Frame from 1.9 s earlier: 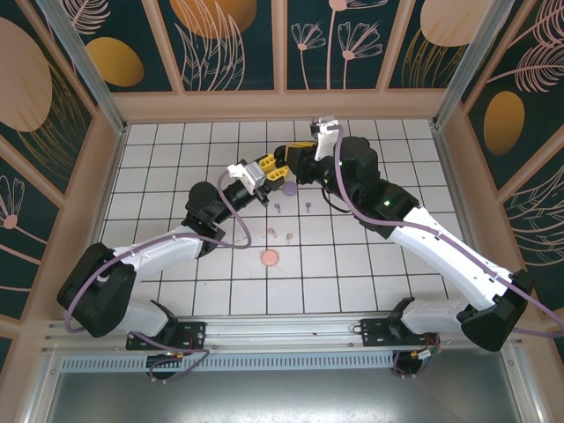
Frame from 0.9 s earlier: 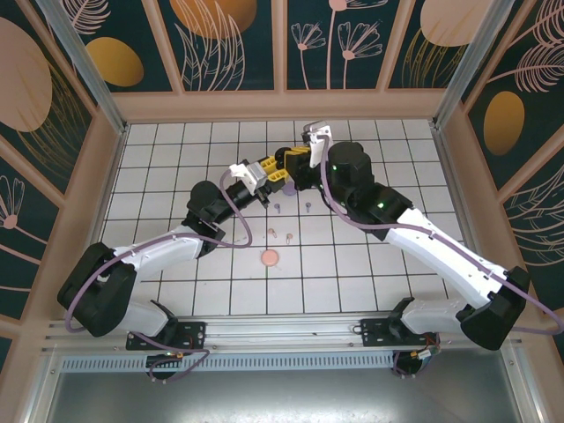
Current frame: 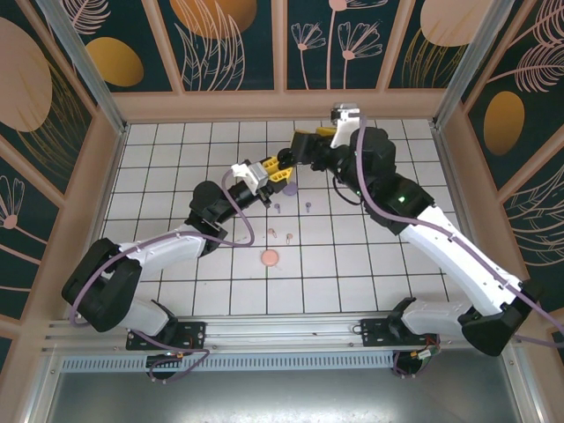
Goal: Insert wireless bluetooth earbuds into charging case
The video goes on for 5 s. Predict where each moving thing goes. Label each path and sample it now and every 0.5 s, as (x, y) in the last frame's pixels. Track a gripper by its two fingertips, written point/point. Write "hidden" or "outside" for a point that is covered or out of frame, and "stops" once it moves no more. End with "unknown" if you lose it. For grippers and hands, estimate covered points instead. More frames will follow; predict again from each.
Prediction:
black charging case: (285, 159) (291, 164) (296, 168) (299, 167) (321, 181) (346, 199) (346, 202) (346, 207) (346, 207) hidden hidden
robot's left gripper: (287, 161)/(291, 166) (291, 167)/(295, 172) (295, 169)/(298, 175) (296, 167)/(299, 172) (320, 163)/(324, 166) (345, 201)/(349, 200) (346, 204)/(350, 202) (341, 205)/(352, 201) (329, 171)/(344, 170) (273, 153)/(304, 154) (219, 161)/(253, 156)
robot's right gripper: (295, 133)/(316, 129) (292, 126)/(296, 126) (290, 147)/(290, 147) (324, 147)/(326, 147) (362, 170)/(379, 178) (375, 173)/(392, 183) (377, 174)/(394, 184) (378, 168)/(399, 180) (378, 171)/(398, 182) (334, 208)/(354, 213) (296, 240)/(319, 240)

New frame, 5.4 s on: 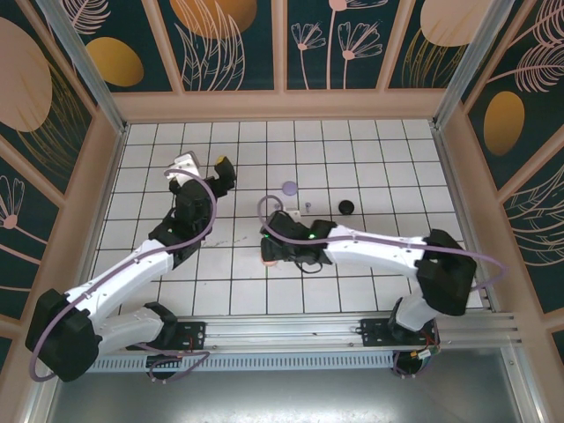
robot's left gripper: (188, 170)/(219, 157) (175, 174)/(203, 158) (182, 180)/(209, 164) (185, 181)/(211, 166) (190, 184)/(213, 167) (203, 194)/(223, 180) (236, 189)/(250, 187) (264, 192)/(272, 194) (276, 191)/(280, 192) (280, 182)/(284, 183) (280, 181)/(283, 182)
robot's right gripper: (267, 250)/(293, 246) (259, 259)/(284, 251) (260, 261)/(280, 255) (259, 262)/(277, 256) (262, 260)/(276, 256) (268, 235)/(282, 234) (293, 195)/(306, 200) (283, 176)/(294, 185) (276, 172)/(285, 181) stops

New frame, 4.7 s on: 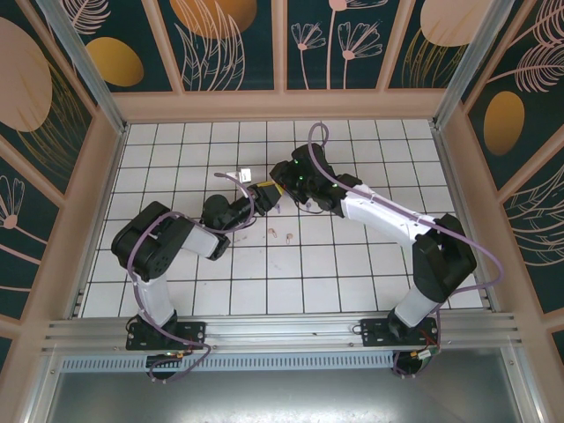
pink charging case: hidden hidden hidden hidden hidden (282, 179) (289, 187) (294, 198) stops
robot's left gripper: (280, 182)/(284, 183) (280, 181)/(283, 181) (279, 179)/(281, 179) (278, 177)/(281, 178) (278, 177)/(280, 177) (280, 177)/(282, 177) (287, 188)/(289, 190) (294, 197)/(295, 199) stops
robot's right gripper: (273, 174)/(283, 182) (273, 174)/(283, 183) (273, 172)/(282, 181) (272, 171)/(281, 180) (271, 170)/(282, 181) (292, 152)/(307, 167) (312, 198)/(331, 198) (301, 207)/(317, 202) (299, 199)/(314, 194) (312, 196)/(325, 193) (297, 194)/(310, 189)

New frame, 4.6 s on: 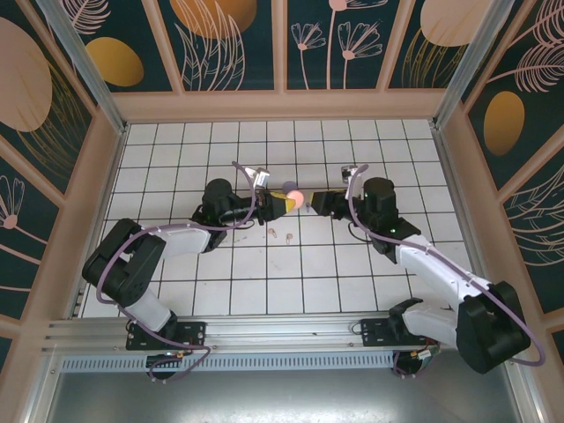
pink charging case: (295, 199) (295, 198) (294, 197) (293, 194) (294, 193) (294, 193) (294, 194) (295, 194) (295, 192) (302, 181) (309, 180)
robot's left gripper: (294, 199)/(295, 201) (294, 198)/(296, 199) (293, 197)/(294, 199) (293, 195)/(294, 197) (293, 193)/(294, 194) (294, 194)/(295, 196) (294, 195)/(295, 197) (295, 196)/(296, 198) (295, 194)/(296, 196) (286, 184)/(295, 192) (285, 165)/(295, 180)
robot's right gripper: (310, 196)/(323, 192) (297, 195)/(309, 191) (298, 196)/(309, 193) (305, 200)/(316, 198) (305, 200)/(314, 197) (302, 198)/(310, 195) (301, 196)/(308, 194) (300, 196)/(305, 194) (301, 193)/(301, 193) (307, 182)/(307, 182) (317, 178)/(317, 178)

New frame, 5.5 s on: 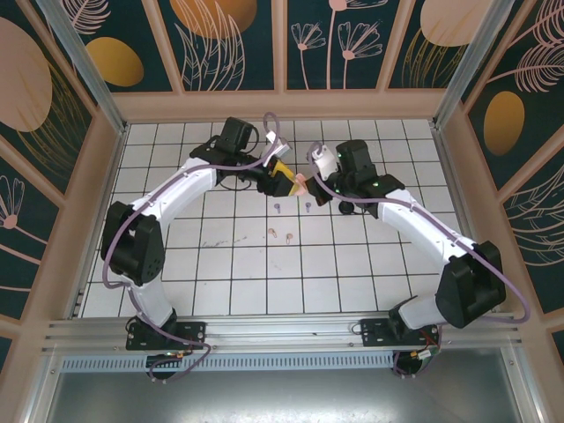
pink charging case: (300, 185) (297, 185) (295, 184) (293, 184) (274, 173) (247, 160) (224, 150) (218, 147) (218, 147) (218, 147) (223, 148)
robot's left gripper: (293, 176)/(299, 187) (292, 185)/(296, 193) (293, 187)/(296, 194) (295, 189)/(296, 192) (281, 174)/(282, 177) (247, 164)/(251, 166) (225, 150)/(230, 152) (221, 148)/(226, 150) (221, 148)/(226, 150) (221, 148)/(226, 150) (227, 151)/(231, 152)
robot's right gripper: (305, 182)/(306, 182) (301, 181)/(301, 181) (299, 182)/(299, 182) (299, 182)/(301, 180) (305, 184)/(318, 175) (286, 213)/(300, 209) (265, 228)/(277, 223) (266, 235)/(277, 229) (265, 233)/(274, 228) (267, 232)/(274, 228) (268, 230)/(272, 228)

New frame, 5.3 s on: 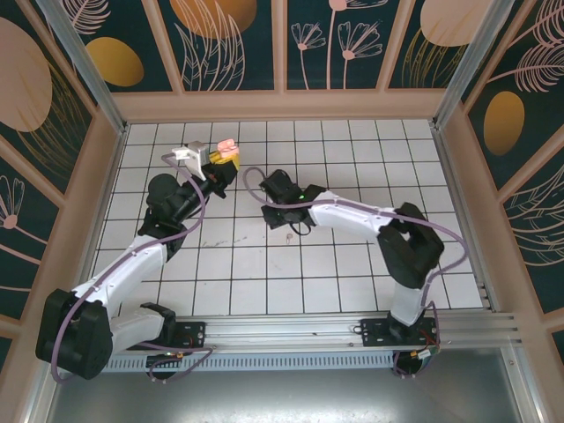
pink charging case: (227, 149) (237, 168) (273, 184) (280, 180) stops
pink earbud: hidden hidden (293, 159) (284, 172) (279, 176) stops
robot's left gripper: (231, 151)/(235, 153) (242, 171)/(246, 176) (276, 185)/(279, 191) (285, 180)/(289, 186) stops
robot's right gripper: (269, 215)/(273, 213) (293, 171)/(298, 170) (292, 157)/(296, 154) (283, 172)/(286, 169) stops

